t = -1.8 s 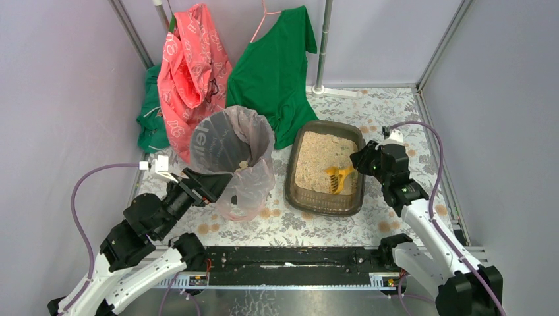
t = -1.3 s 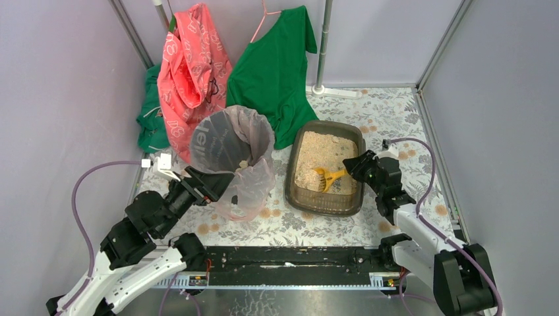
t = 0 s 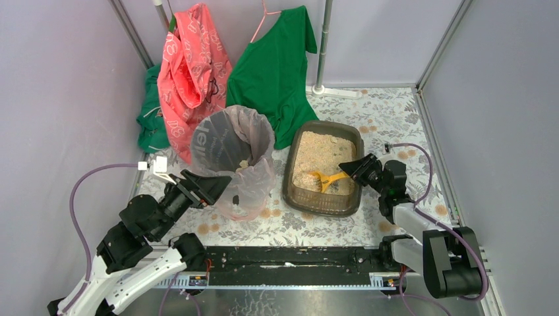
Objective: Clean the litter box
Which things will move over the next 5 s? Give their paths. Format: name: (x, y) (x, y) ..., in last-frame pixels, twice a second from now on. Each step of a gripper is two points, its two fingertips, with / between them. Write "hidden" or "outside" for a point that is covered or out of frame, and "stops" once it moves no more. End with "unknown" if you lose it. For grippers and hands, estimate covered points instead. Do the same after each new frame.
yellow slotted litter scoop: (325, 180) (331, 177) (334, 173) (340, 173) (342, 170) (342, 168) stops
robot's right gripper: (340, 164)/(342, 166) (351, 158)/(352, 160) (360, 153)/(361, 155) (372, 158)/(373, 160) (371, 156)/(371, 158) (375, 155)/(375, 157) (373, 154)/(373, 156) stops

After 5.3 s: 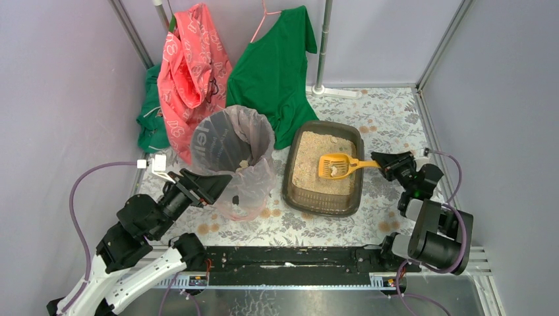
yellow slotted litter scoop: (342, 166) (341, 165) (347, 152) (337, 143) (321, 127) (288, 122) (251, 127) (237, 135) (267, 128) (338, 136) (342, 146)
small beige litter clump: (334, 170) (329, 168) (335, 154) (324, 145) (308, 131) (274, 143) (244, 164) stops
robot's left gripper: (217, 176)/(230, 174) (217, 176)/(230, 174) (213, 177)/(227, 175) (211, 177)/(225, 176) (211, 178)/(224, 176) (209, 179)/(222, 177) (205, 182)/(215, 181) (207, 183)/(218, 181) (207, 183)/(219, 181) (207, 184)/(219, 182) (216, 185)/(229, 182)
robot's right gripper: (373, 152)/(373, 155) (372, 151)/(372, 153) (381, 134)/(382, 135) (381, 129)/(381, 131) (368, 102)/(368, 104) (317, 89)/(318, 90) (260, 99)/(263, 98) (230, 111)/(234, 108) (290, 66)/(293, 65) (371, 108)/(374, 110) (366, 123)/(369, 125)

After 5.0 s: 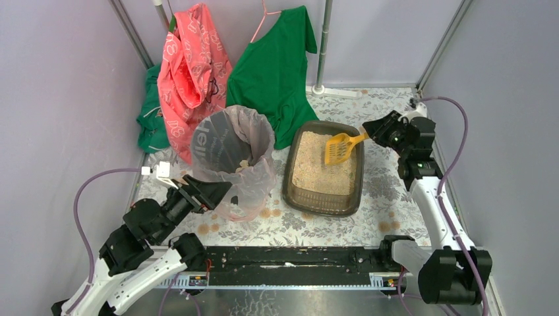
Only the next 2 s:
yellow slotted litter scoop: (342, 147) (321, 164) (321, 166) stops
robot's left gripper: (216, 184)/(230, 182) (219, 182)/(233, 180) (215, 163)/(232, 161) (257, 141)/(278, 142) unknown
robot's right gripper: (364, 124)/(367, 125) (332, 129)/(350, 134) (359, 121)/(380, 129) (355, 145)/(375, 152) unknown

